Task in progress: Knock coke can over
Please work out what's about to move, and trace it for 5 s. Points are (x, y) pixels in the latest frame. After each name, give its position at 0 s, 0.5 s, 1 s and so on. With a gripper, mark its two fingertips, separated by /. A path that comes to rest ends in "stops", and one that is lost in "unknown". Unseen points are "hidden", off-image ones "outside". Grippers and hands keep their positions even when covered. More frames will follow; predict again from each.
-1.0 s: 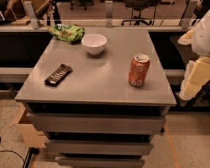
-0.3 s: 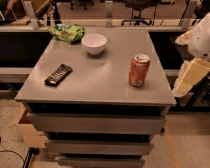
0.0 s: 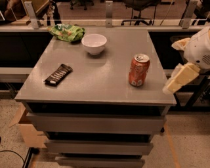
red coke can: (139, 70) (139, 70) (139, 70) (139, 70) (139, 70) (139, 69) (143, 65) (144, 64) (138, 64) (134, 66) (131, 67)
robot gripper: (165, 91)/(173, 46) (153, 85)/(164, 46) (143, 81)/(155, 45) (138, 80)/(147, 50) (132, 79)/(140, 54) (131, 74)/(138, 56) (135, 70)/(142, 52) (139, 71)/(139, 54) (136, 73)/(132, 55) (133, 77)/(125, 58) (131, 78)/(122, 60)

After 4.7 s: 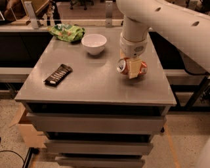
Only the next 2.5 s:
red coke can: (132, 67) (131, 67) (130, 67) (129, 67) (123, 68) (124, 68)
robot gripper: (132, 78)/(123, 59) (131, 78)/(121, 60) (130, 78)/(120, 60) (129, 78)/(120, 60) (135, 83)/(115, 54) (142, 82)/(120, 50)

